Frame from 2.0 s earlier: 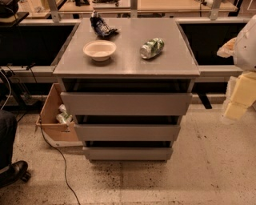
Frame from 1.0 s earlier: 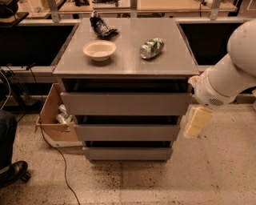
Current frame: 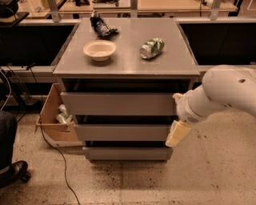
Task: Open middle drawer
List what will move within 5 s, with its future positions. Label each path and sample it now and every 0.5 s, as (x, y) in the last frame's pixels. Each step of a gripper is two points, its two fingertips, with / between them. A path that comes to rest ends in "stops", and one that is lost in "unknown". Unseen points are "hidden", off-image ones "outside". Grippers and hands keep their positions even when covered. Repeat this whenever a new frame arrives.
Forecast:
robot gripper: (174, 96)/(169, 145) (168, 102)/(162, 148) (163, 112)/(155, 154) (161, 117)/(153, 157) (158, 123)/(149, 161) (154, 128)/(145, 164) (151, 126)/(142, 158) (149, 124)/(140, 154) (148, 122)/(139, 150) (146, 121)/(138, 147) (143, 126)/(139, 142)

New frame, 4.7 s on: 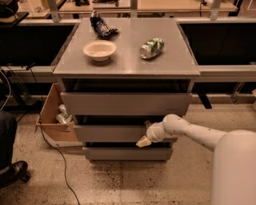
gray drawer: (127, 129) (127, 132) (127, 135) (127, 139) (127, 143) (127, 146) (126, 147) (126, 150) (126, 155) stops
robot gripper: (146, 122)/(138, 145) (142, 128)/(139, 140) (142, 135)/(139, 153) (143, 142)/(138, 174) (144, 147)/(139, 181) (143, 153)/(138, 189) (142, 157)/(138, 191) (140, 162)/(136, 189) (135, 173)/(134, 183) (135, 174)/(135, 179) (136, 171)/(137, 175)

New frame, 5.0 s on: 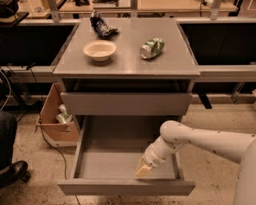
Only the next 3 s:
robot gripper: (136, 171)/(137, 175) (138, 173)/(139, 176) (137, 173)/(138, 177) (136, 174)/(137, 177) (137, 177)/(138, 180) (140, 177)/(141, 180) (144, 172)/(146, 175)

